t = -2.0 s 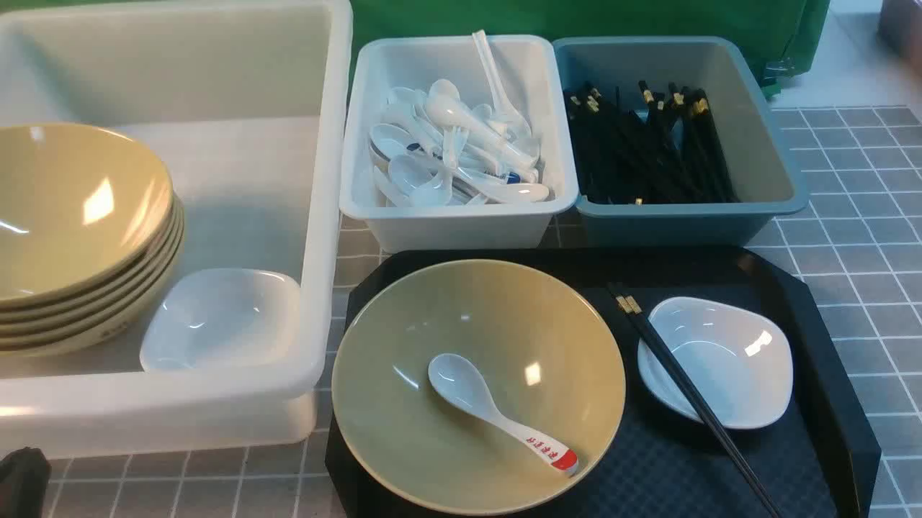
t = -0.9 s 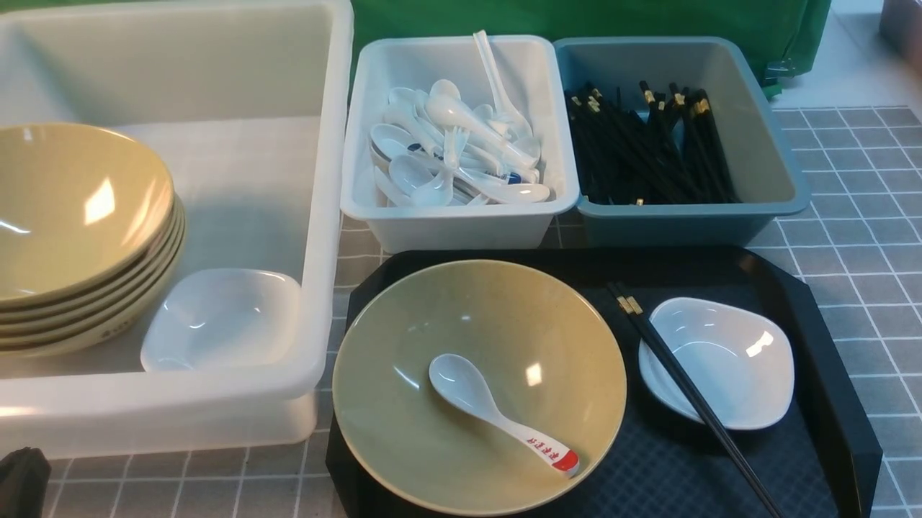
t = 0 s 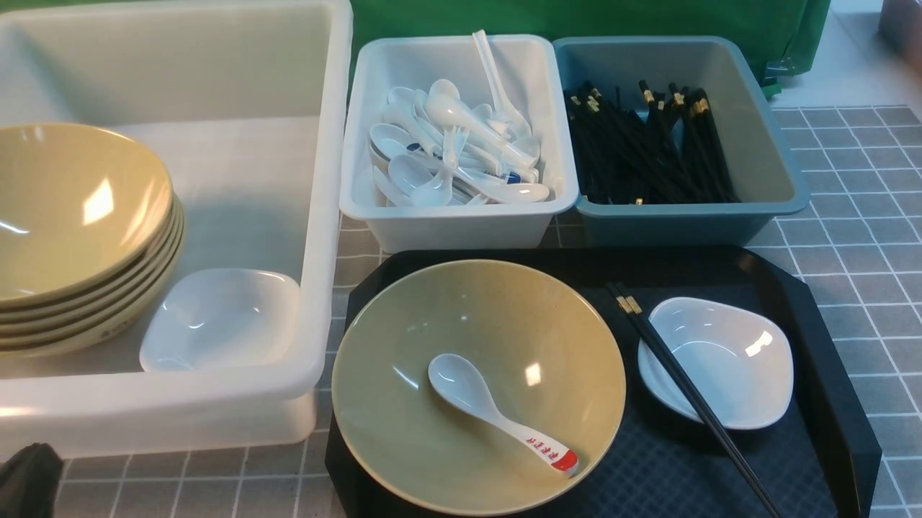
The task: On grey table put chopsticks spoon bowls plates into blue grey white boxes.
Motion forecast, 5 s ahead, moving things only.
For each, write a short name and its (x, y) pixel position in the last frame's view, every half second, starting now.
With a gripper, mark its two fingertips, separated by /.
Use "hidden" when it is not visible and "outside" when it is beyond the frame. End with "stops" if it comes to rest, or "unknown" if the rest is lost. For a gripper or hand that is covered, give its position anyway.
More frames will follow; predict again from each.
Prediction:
black chopsticks with gold bands: (694, 403) (694, 403) (694, 403) (694, 403) (694, 403) (696, 403) (703, 402) (719, 396) (733, 158) (686, 58) (671, 129)
robot's left gripper: (41, 462)/(41, 462) (96, 429)/(96, 429) (44, 323)/(44, 323) (131, 317)/(131, 317) (461, 334)/(461, 334) (466, 335)/(466, 335) (466, 334)/(466, 334) (465, 334)/(465, 334) (449, 217)/(449, 217) outside (413, 77)/(413, 77)
robot's right gripper: outside outside outside (857, 317)/(860, 314) (704, 374)/(738, 351) (652, 387)/(686, 362) (662, 378)/(685, 363) (670, 380)/(682, 372) (695, 148)/(710, 142) (658, 7)/(672, 7) (652, 95)/(702, 88)

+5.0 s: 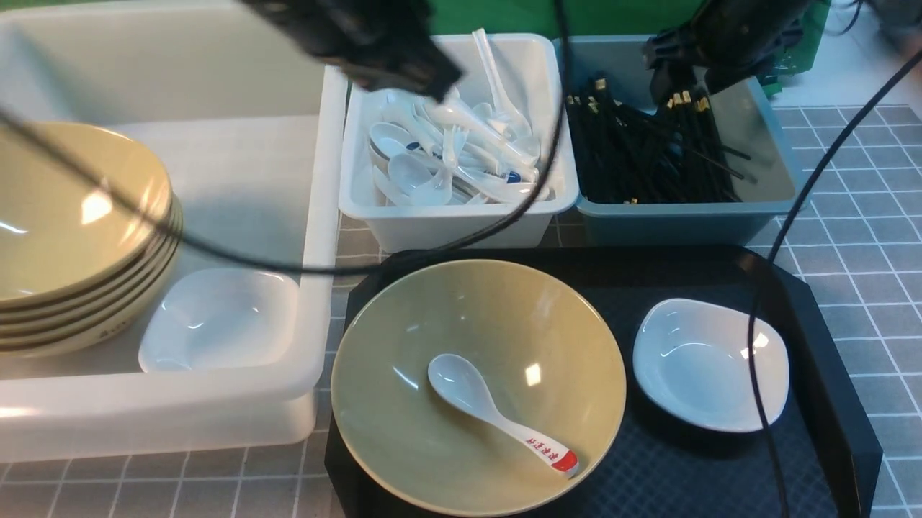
white spoon with red marking: (497, 413) (497, 413) (497, 413) (500, 375) (512, 216) (514, 176) (517, 135) (517, 127) stops
large beige bowl: (478, 387) (478, 387) (478, 387) (478, 386) (475, 383) (475, 383) (475, 383) (485, 381) (535, 374) (313, 170) (137, 99)
robot's left gripper: (413, 77)/(413, 77) (232, 286)/(232, 286) (206, 352)/(206, 352) (234, 313)/(234, 313) (304, 253)/(304, 253) (320, 179)/(321, 179) (366, 169)/(411, 193) (425, 251)/(458, 286) (462, 292)/(465, 294) (275, 34)/(278, 35) outside
robot's right gripper: (652, 95)/(702, 88) (563, 100)/(609, 64) (511, 431)/(541, 372) (509, 460)/(524, 432) (498, 156)/(503, 152) (472, 81)/(492, 73) (537, 17)/outside (707, 21)/outside (724, 122)/(748, 100) (647, 125)/(649, 121) (585, 135)/(587, 130)

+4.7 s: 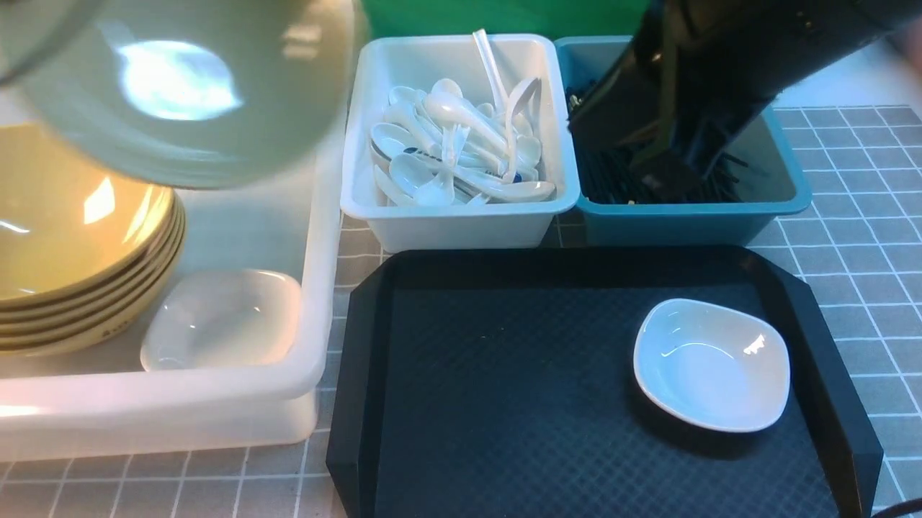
large beige bowl: (179, 52) (101, 140) (43, 204) stops
small white dish: (712, 366) (712, 366) (712, 366) (712, 366) (712, 366) (716, 366) (705, 347) (420, 140) (202, 255) (226, 302) (223, 313)
robot's left gripper: outside outside outside (129, 31)/(202, 35) (546, 251)/(600, 287) (628, 327)/(677, 353) (683, 301)/(685, 302) (247, 38)/(248, 39) (141, 221)/(143, 222) (188, 250)/(204, 259) (123, 131)/(191, 167)
robot's right gripper: (586, 135)/(588, 131) (586, 132)/(588, 128) (587, 130)/(589, 126) (701, 129)/(705, 125) outside outside outside (719, 266)/(722, 260) (561, 283)/(563, 276) (572, 277)/(575, 271) (583, 267)/(586, 260)

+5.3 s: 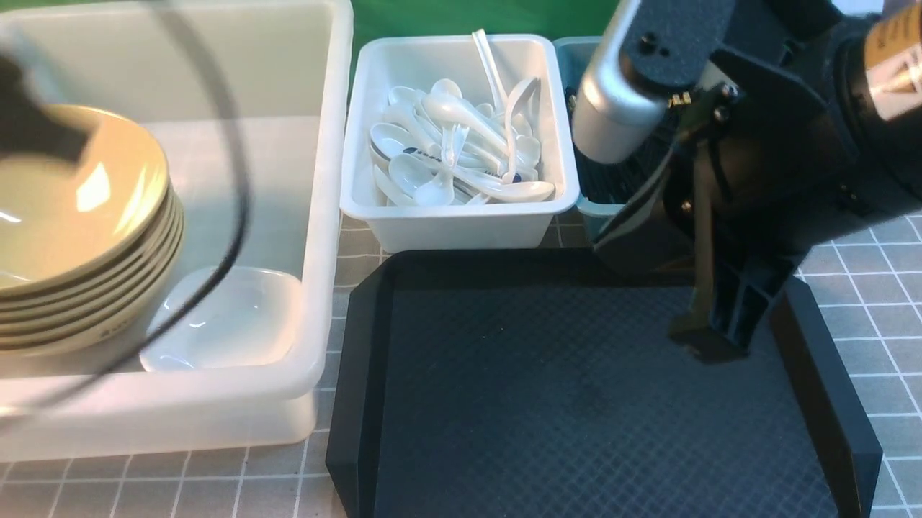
robot's left gripper: (31, 124)/(40, 127) outside outside outside outside outside outside outside outside (52, 464)/(52, 464) (51, 464)/(51, 464)
robot's right gripper: (612, 255)/(615, 248) (739, 233)/(743, 225) (842, 213)/(847, 204) (836, 237)/(842, 227) outside outside outside stops

